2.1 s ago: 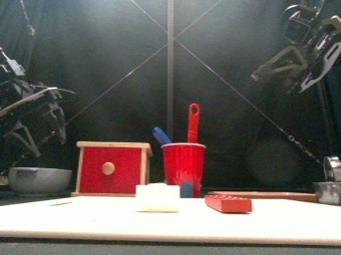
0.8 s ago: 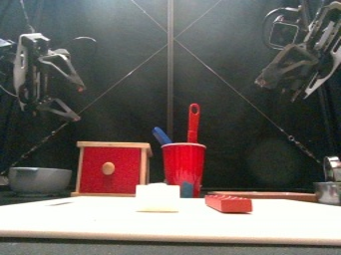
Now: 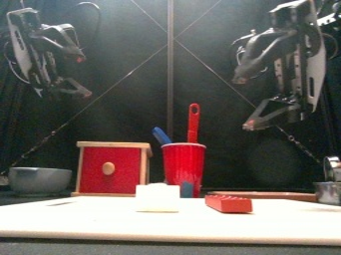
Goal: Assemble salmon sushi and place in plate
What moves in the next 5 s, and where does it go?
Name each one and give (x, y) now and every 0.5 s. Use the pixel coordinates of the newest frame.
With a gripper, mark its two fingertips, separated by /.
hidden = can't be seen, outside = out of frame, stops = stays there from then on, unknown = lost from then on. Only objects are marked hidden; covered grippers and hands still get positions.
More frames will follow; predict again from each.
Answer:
red salmon block: (228, 203) (228, 203) (228, 203) (228, 203) (228, 203) (228, 203) (231, 203) (212, 181) (170, 156) (157, 166) (160, 171)
left gripper: (83, 60)/(91, 94) (73, 73)/(82, 107) (70, 79)/(78, 112) (68, 81)/(77, 114) (68, 81)/(77, 114) (67, 84)/(75, 116) (65, 86)/(73, 118) (65, 86)/(73, 118) (63, 88)/(70, 121) stops
right gripper: (234, 81)/(244, 127) (189, 90)/(212, 138) (174, 90)/(195, 132) (180, 128)/(210, 157) (193, 160)/(237, 179) (205, 189)/(240, 195) (208, 201)/(238, 201) (190, 182)/(219, 180) (152, 160)/(180, 162) (139, 169)/(168, 171) (142, 174)/(172, 175)

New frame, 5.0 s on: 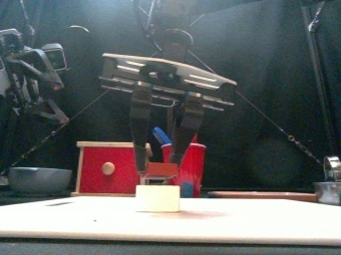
red salmon block: (160, 171) (161, 178) (161, 178) (161, 178) (161, 178) (161, 178) (161, 178) (161, 178) (162, 179) (190, 139) (220, 131)
white rice block: (158, 198) (158, 198) (158, 198) (158, 198) (158, 198) (158, 198) (158, 198) (158, 198) (160, 198) (187, 156) (216, 145)
left gripper: (60, 87)/(68, 121) (60, 87)/(68, 121) (60, 88)/(68, 122) (58, 90)/(67, 123) (57, 91)/(66, 124) (57, 92)/(65, 124) (56, 93)/(65, 125) (55, 95)/(63, 126) (54, 96)/(62, 128) (54, 97)/(62, 128) (56, 97)/(64, 128)
right gripper: (142, 174)/(172, 175) (132, 178)/(182, 182) (135, 162)/(164, 166) (152, 163)/(159, 164) (158, 171)/(165, 171) (154, 172)/(161, 172) (149, 162)/(179, 164) (135, 175)/(187, 177) (131, 197)/(185, 197) (163, 160)/(202, 161) (196, 148)/(227, 149)

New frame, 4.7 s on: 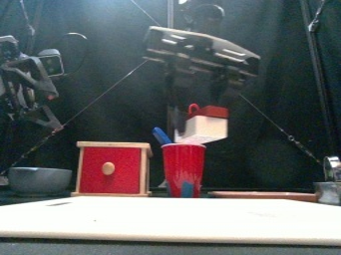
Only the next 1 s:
red salmon block: (206, 114) (228, 141) (249, 168)
white rice block: (202, 130) (225, 153) (247, 176)
right gripper: (180, 135)/(214, 136) (207, 157)/(235, 157) (234, 179)/(256, 179)

